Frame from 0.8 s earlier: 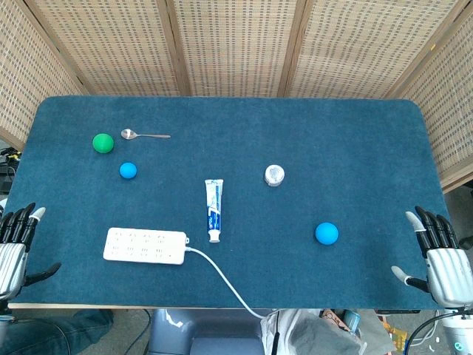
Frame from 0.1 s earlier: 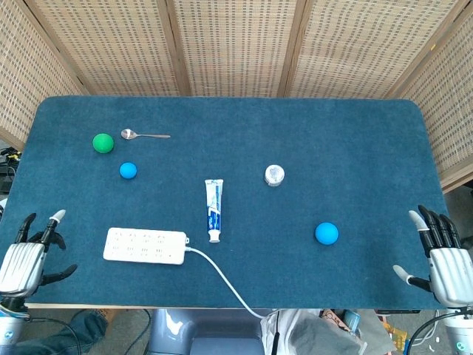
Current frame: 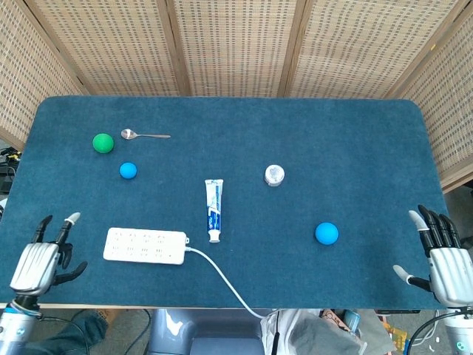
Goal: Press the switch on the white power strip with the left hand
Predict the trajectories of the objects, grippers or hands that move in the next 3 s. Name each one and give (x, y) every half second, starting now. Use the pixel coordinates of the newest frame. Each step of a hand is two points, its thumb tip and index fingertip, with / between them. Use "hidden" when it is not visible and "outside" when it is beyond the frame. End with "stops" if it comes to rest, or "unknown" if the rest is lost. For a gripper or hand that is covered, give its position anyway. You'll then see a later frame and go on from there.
left robot hand: (86, 263)/(78, 214) (128, 266)/(137, 233) (152, 268)/(167, 247) (156, 267)/(171, 247) (157, 266)/(172, 246) (153, 258)/(168, 239) (118, 251)/(111, 213)

